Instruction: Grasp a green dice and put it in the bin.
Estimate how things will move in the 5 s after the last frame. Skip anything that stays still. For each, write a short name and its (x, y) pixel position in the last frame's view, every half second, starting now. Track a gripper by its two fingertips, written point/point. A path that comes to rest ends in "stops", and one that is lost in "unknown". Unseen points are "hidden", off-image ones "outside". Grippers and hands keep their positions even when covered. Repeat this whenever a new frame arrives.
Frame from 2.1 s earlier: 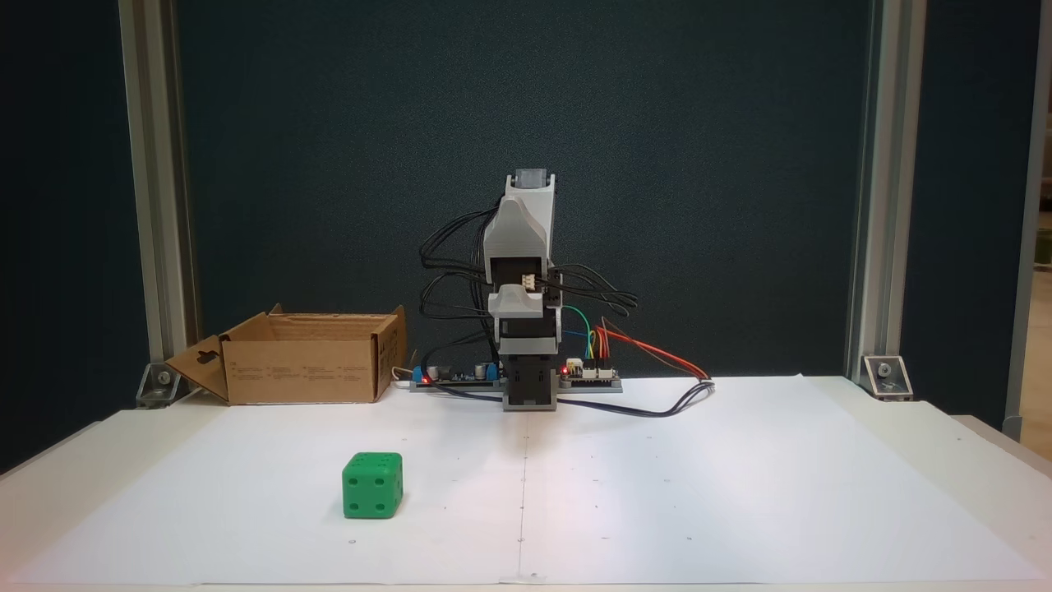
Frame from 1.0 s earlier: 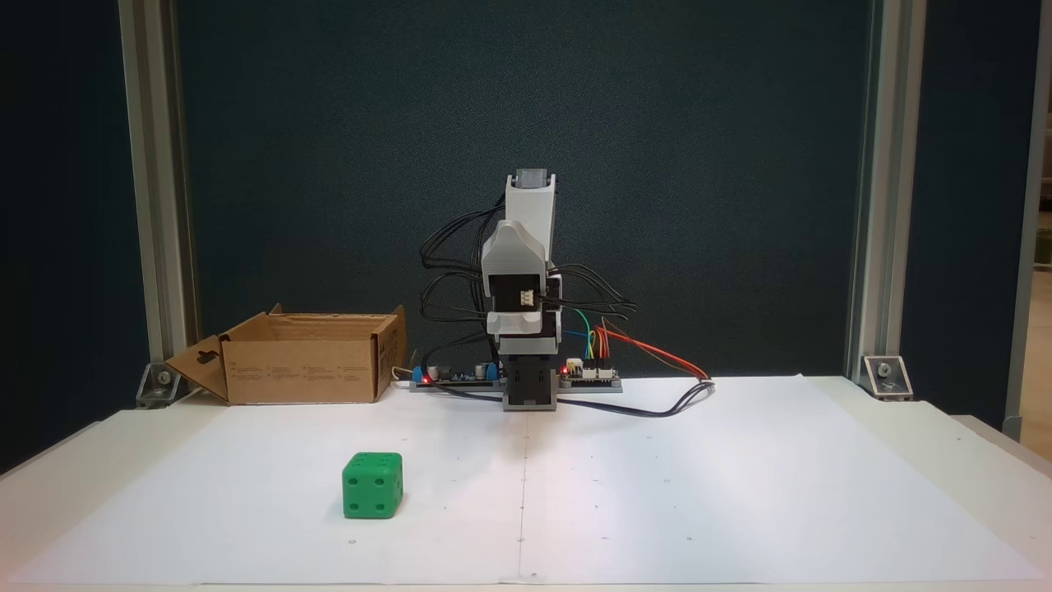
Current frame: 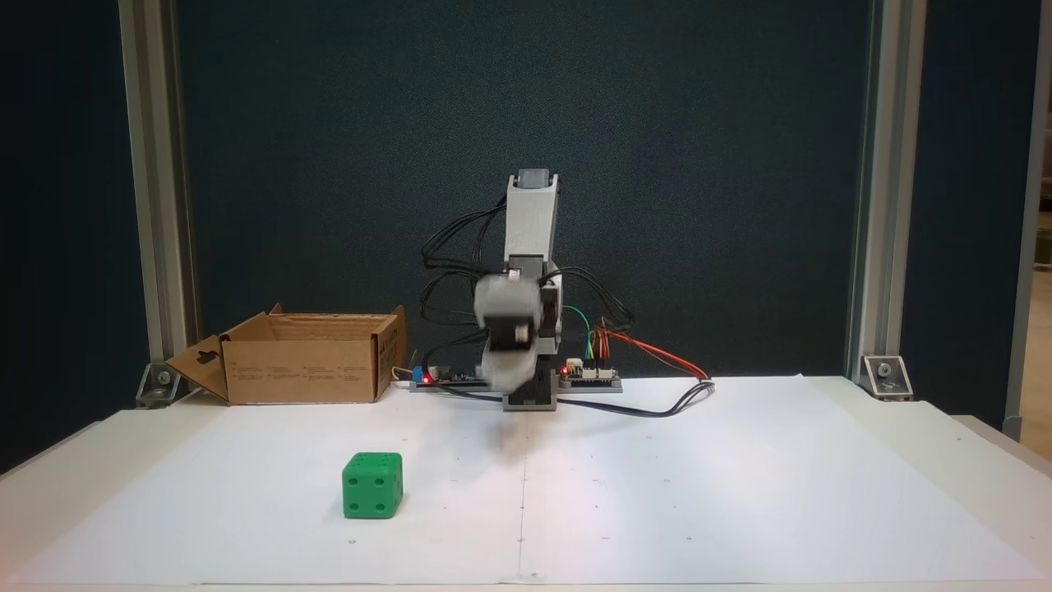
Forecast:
gripper: (509, 288)/(512, 356) (434, 322)/(453, 374) (427, 285)/(455, 317) (427, 350)/(445, 332) (394, 364)/(411, 347) (379, 405)/(397, 381) (372, 449)/(392, 417) (353, 463)/(377, 432) (356, 483)/(378, 447) (354, 507)/(379, 468) (354, 523)/(382, 482)

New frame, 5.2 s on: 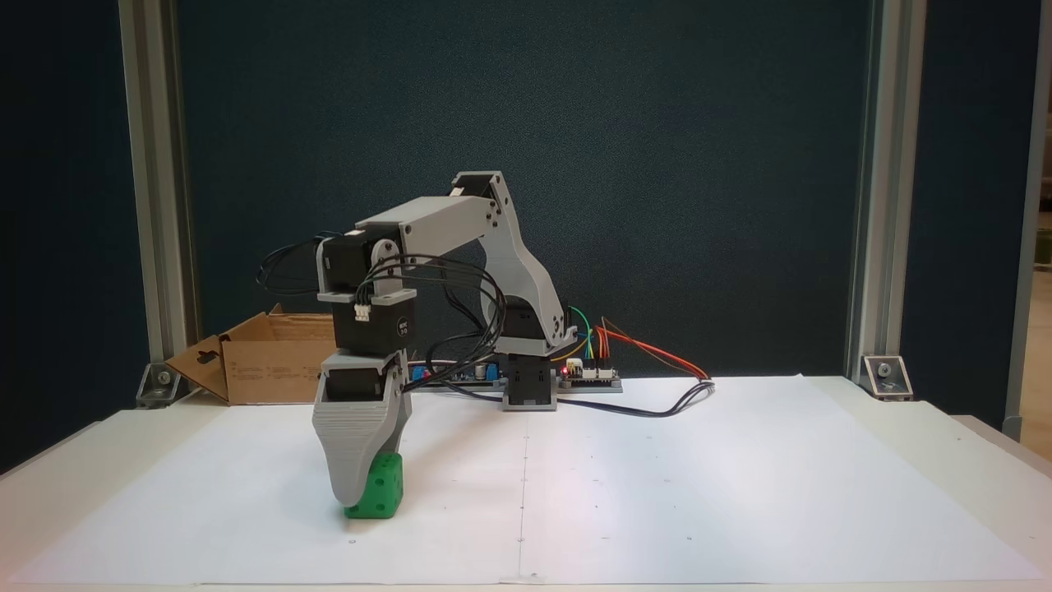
green dice: (373, 485) (374, 484) (376, 483) (376, 426) (358, 315) (321, 269) (316, 293) hidden hidden hidden hidden
gripper: (353, 527)/(380, 486) (355, 542)/(383, 498) (360, 544)/(386, 499) (369, 530)/(382, 510) (391, 334)/(406, 334) (273, 254)/(299, 266) (304, 335)/(329, 339) (243, 288)/(278, 307) (204, 143)/(248, 211) (503, 332)/(509, 377) (518, 342)/(520, 398)

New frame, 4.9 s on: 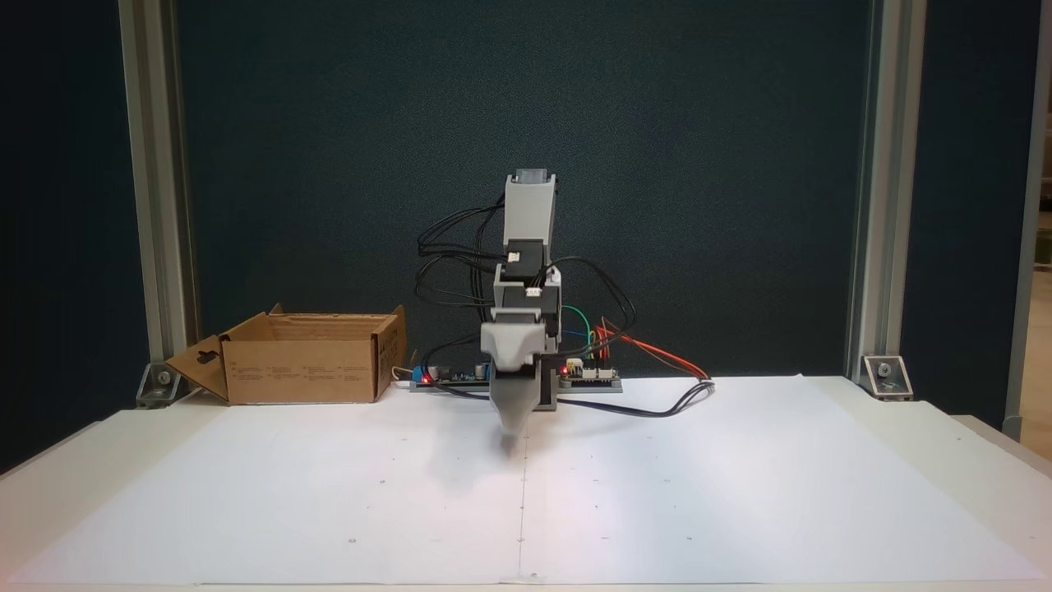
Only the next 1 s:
gripper: (519, 369)/(521, 416) (519, 274)/(520, 344) (522, 217)/(521, 285)

